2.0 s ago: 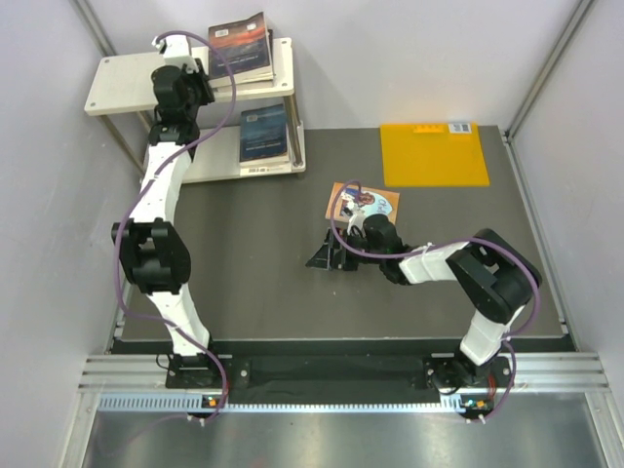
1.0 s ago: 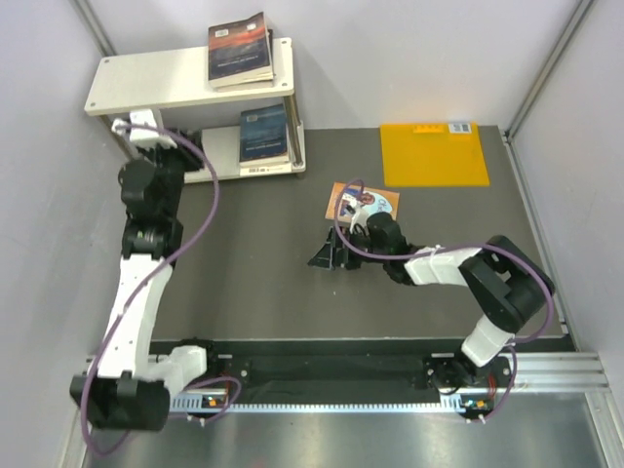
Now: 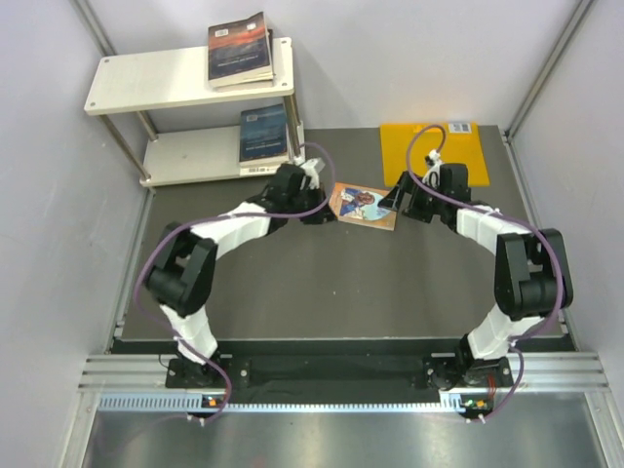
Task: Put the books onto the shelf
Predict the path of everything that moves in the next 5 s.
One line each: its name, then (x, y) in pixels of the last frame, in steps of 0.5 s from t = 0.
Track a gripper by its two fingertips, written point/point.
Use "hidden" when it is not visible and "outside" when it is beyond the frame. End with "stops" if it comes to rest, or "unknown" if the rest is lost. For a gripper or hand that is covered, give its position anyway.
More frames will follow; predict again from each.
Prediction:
orange Othello book: (364, 206) (362, 207) (359, 206) (358, 205) (358, 205) (358, 205) (359, 209) (354, 214) (330, 231) (322, 249) (314, 241)
robot's left gripper: (337, 219)/(337, 219) (353, 193)/(353, 193) (339, 210)/(339, 210) (339, 210)/(339, 210) (339, 211)/(339, 211) (335, 215)/(336, 216) (306, 201)/(334, 214) (275, 229)/(298, 237) (280, 228)/(300, 237) (287, 229)/(302, 243) (298, 241)/(304, 254)
robot's right gripper: (380, 205)/(401, 213) (379, 209)/(399, 219) (376, 210)/(394, 222) (375, 208)/(387, 218) (373, 211)/(379, 217) (371, 219)/(371, 219) (378, 221)/(378, 221) (367, 229)/(367, 229) (352, 237)/(352, 237) (349, 257)/(349, 257) (343, 245)/(343, 245)

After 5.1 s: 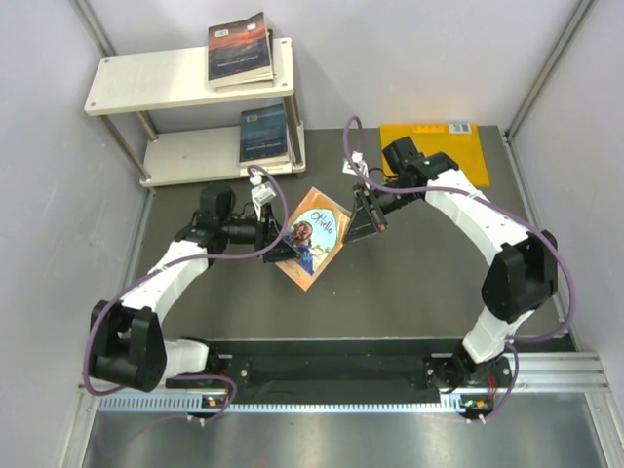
orange Othello book: (312, 238) (309, 225) (306, 224) (305, 220) (313, 224) (321, 229) (325, 231) (325, 232) (323, 226) (325, 222) (325, 218)
robot's left gripper: (298, 245)/(302, 255) (295, 253)/(298, 259) (294, 256)/(297, 260) (294, 252)/(299, 254) (284, 250)/(300, 251) (279, 242)/(300, 244) (279, 247)/(301, 248) (291, 231)/(308, 237) (303, 232)/(308, 236) (306, 239)/(306, 239) (307, 237)/(307, 238)
robot's right gripper: (342, 243)/(342, 243) (341, 222)/(341, 222) (339, 212)/(339, 211) (338, 201)/(338, 201) (338, 206)/(338, 206) (341, 216)/(341, 216) (341, 219)/(341, 219) (341, 218)/(341, 218) (346, 205)/(346, 205) (348, 191)/(348, 191) (351, 191)/(352, 190)

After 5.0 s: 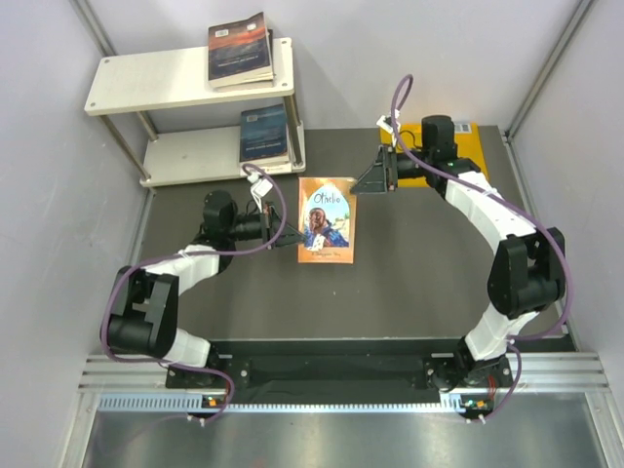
orange Othello book: (327, 219) (303, 197) (273, 179) (260, 145) (255, 140) (253, 143) (256, 146) (257, 145) (250, 146) stops
robot's left gripper: (307, 237)/(307, 238) (287, 216)/(288, 217) (257, 197)/(257, 197) (245, 158)/(245, 158) (238, 146)/(238, 146) (238, 158)/(238, 158) (244, 158)/(239, 145) (246, 151)/(242, 138) (233, 151)/(239, 139) (241, 158)/(251, 147) (244, 154)/(255, 143)
robot's right gripper: (350, 191)/(351, 189) (356, 207)/(363, 205) (357, 220)/(365, 218) (358, 234)/(367, 232) (359, 239)/(368, 237) (360, 245)/(369, 244) (353, 253)/(363, 253) (345, 260)/(355, 259) (347, 265)/(356, 265) (344, 265)/(354, 264) (343, 270)/(352, 269)

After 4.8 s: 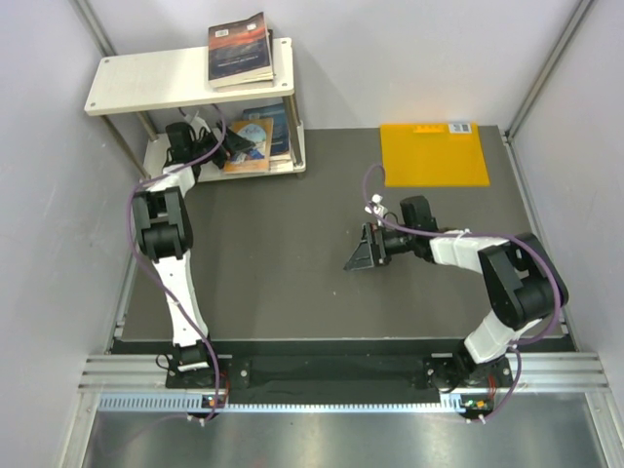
orange Othello book: (249, 146) (249, 145) (251, 146) (252, 147) (253, 147) (253, 147) (253, 147) (253, 147) (253, 145) (258, 137) (258, 136)
robot's left gripper: (244, 155)/(255, 144) (243, 152)/(257, 141) (239, 153)/(257, 143) (234, 153)/(253, 142) (223, 154)/(242, 142) (201, 171)/(218, 155) (199, 179)/(217, 166) (221, 178)/(227, 176) (231, 180)/(232, 179) (236, 165)/(237, 164) (238, 170)/(239, 170)
robot's right gripper: (343, 269)/(353, 268) (341, 271)/(350, 270) (337, 273)/(346, 272) (334, 275)/(343, 274) (332, 277)/(341, 275) (330, 284)/(339, 284) (326, 287)/(334, 286) stops

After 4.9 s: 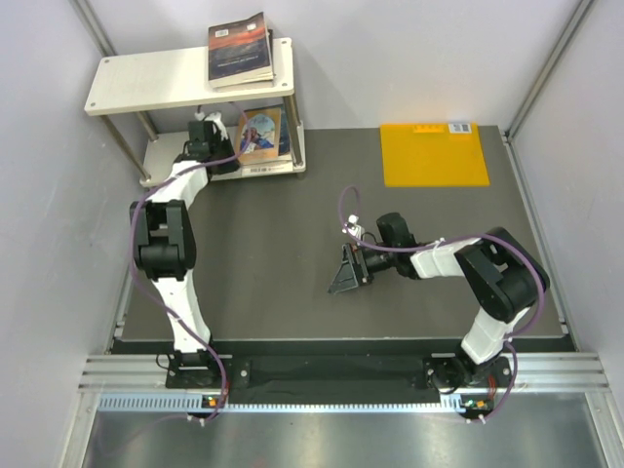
robot's left gripper: (239, 166)/(240, 165) (230, 179)/(230, 178) (227, 163)/(227, 163) (233, 159)/(233, 159) (236, 157)/(236, 157) (234, 152)/(234, 152) (240, 139)/(240, 139) (233, 160)/(233, 160) (224, 178)/(224, 178) (257, 231)/(257, 231) (261, 271)/(262, 271)

